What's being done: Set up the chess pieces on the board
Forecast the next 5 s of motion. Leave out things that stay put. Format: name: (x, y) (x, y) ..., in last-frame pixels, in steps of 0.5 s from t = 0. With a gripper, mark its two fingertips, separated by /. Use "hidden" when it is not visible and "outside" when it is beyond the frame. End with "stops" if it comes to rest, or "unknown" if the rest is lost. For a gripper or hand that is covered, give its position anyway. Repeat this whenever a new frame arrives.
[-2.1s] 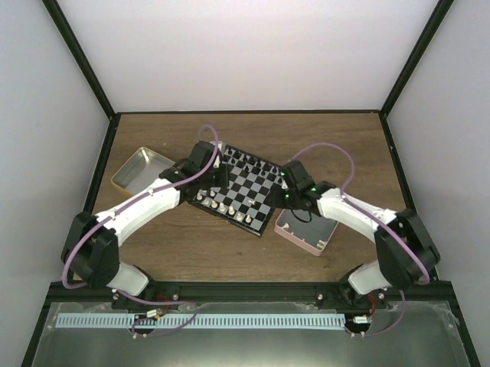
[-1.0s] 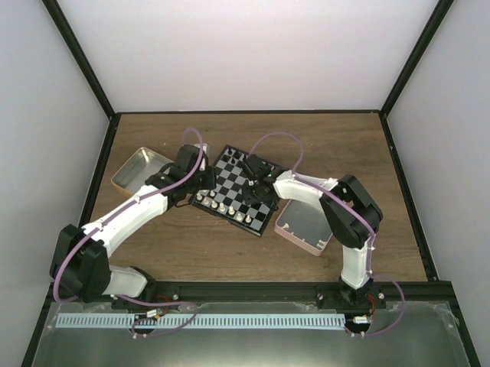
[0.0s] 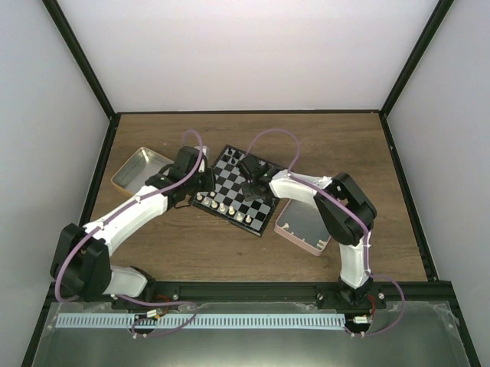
left gripper: (214, 190)/(214, 174) (224, 191)/(224, 177) (227, 195)/(229, 183) (225, 199)/(228, 186) (226, 196)/(229, 184) (224, 191)/(225, 178) (233, 193)/(232, 182) (237, 192)/(235, 184) (236, 190)/(236, 186) stops
right gripper: (247, 200)/(249, 196) (252, 199)/(253, 195) (254, 202)/(255, 199) (253, 202)/(254, 198) (253, 201)/(254, 197) (251, 192)/(252, 188) (237, 188)/(237, 184) (233, 186)/(233, 182) (233, 187)/(233, 182) (238, 189)/(236, 179) (259, 182)/(256, 168)

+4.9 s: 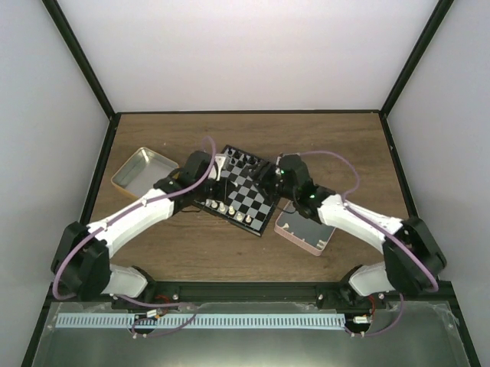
white pawn: (236, 184) hidden hidden hidden hidden hidden hidden (227, 200) stops
left gripper: (235, 187)/(235, 183) (230, 194)/(233, 191) (228, 194)/(231, 191) (227, 196)/(230, 194) stops
right gripper: (253, 182)/(250, 168) (280, 188)/(284, 174) (284, 197)/(290, 183) stops

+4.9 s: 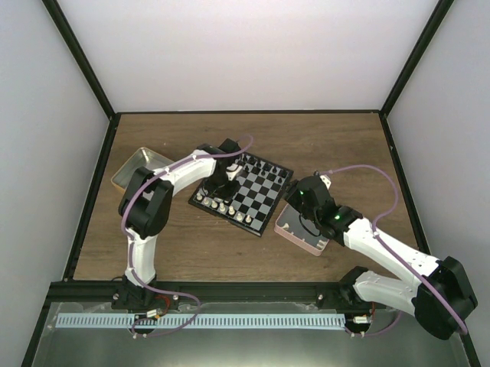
pink metal tin: (309, 221) (309, 221) (309, 221) (308, 219) (308, 215) (308, 211) stops
left gripper: (224, 200)/(230, 199) (227, 193)/(234, 190) (218, 189)/(223, 176) (215, 184)/(221, 168) stops
right gripper: (285, 198)/(292, 184) (284, 198)/(291, 184) (298, 194)/(300, 178) (304, 199)/(305, 187) (313, 204)/(316, 193) (323, 208)/(327, 198) (314, 204)/(318, 195) (299, 197)/(302, 188) (294, 198)/(296, 189) stops

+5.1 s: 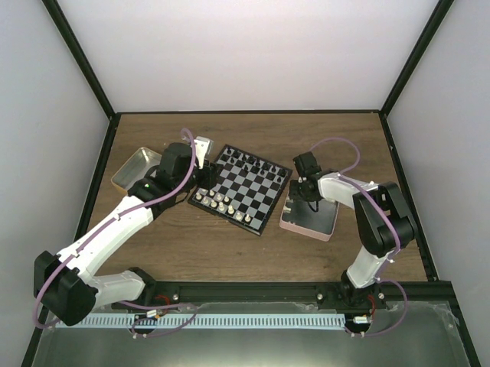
white rook: hidden hidden hidden (264, 183) (258, 187) (257, 184) hidden (257, 196) (263, 212) hidden hidden
left gripper: (215, 184)/(220, 168) (215, 184)/(220, 168) (223, 183)/(230, 167) (248, 182)/(252, 173) (255, 185)/(261, 178) (257, 186)/(262, 179) (257, 184)/(260, 180) (256, 196)/(259, 191) (258, 217)/(262, 212) (254, 225)/(259, 222) (253, 225)/(257, 222)
right gripper: (291, 197)/(292, 191) (291, 196)/(292, 192) (293, 192)/(294, 187) (265, 186)/(266, 182) (259, 190)/(260, 186) (258, 188)/(259, 183) (257, 189)/(258, 180) (272, 186)/(271, 173) (295, 181)/(296, 166) (299, 185)/(303, 171) (299, 187)/(303, 172)

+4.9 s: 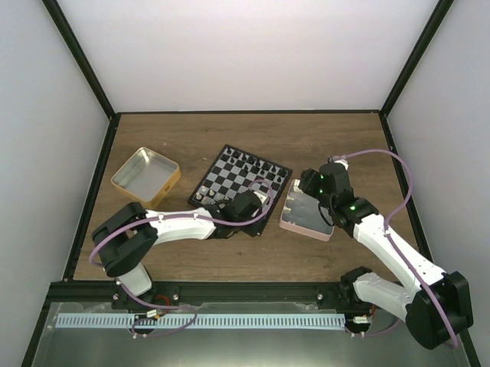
left gripper: (253, 225)/(257, 222) (252, 226)/(259, 221) (251, 223)/(260, 212) (250, 216)/(258, 201) (249, 212)/(257, 194) (248, 209)/(256, 191) (247, 209)/(255, 191) (247, 209)/(255, 190) (244, 206)/(252, 188) (225, 196)/(230, 176) (195, 182)/(195, 158)
right gripper: (299, 187)/(303, 172) (299, 187)/(304, 172) (302, 196)/(305, 184) (295, 203)/(298, 194) (291, 204)/(295, 197) (291, 201)/(295, 193) (290, 200)/(294, 193) (291, 198)/(293, 194) (294, 195)/(296, 191) (285, 193)/(287, 189) (265, 194)/(267, 190)

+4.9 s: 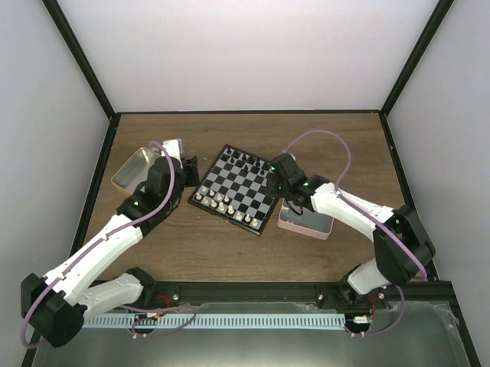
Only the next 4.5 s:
left gripper: (196, 182)/(196, 159) (189, 179)/(187, 153) (186, 178)/(183, 151) stops
right gripper: (268, 193)/(269, 189) (248, 205)/(251, 201) (238, 208)/(241, 206) (234, 207)/(237, 204) (231, 206)/(235, 203) (231, 206)/(235, 203) (231, 206)/(234, 203) (230, 206)/(234, 203) (230, 206)/(235, 203) (229, 203)/(237, 200)

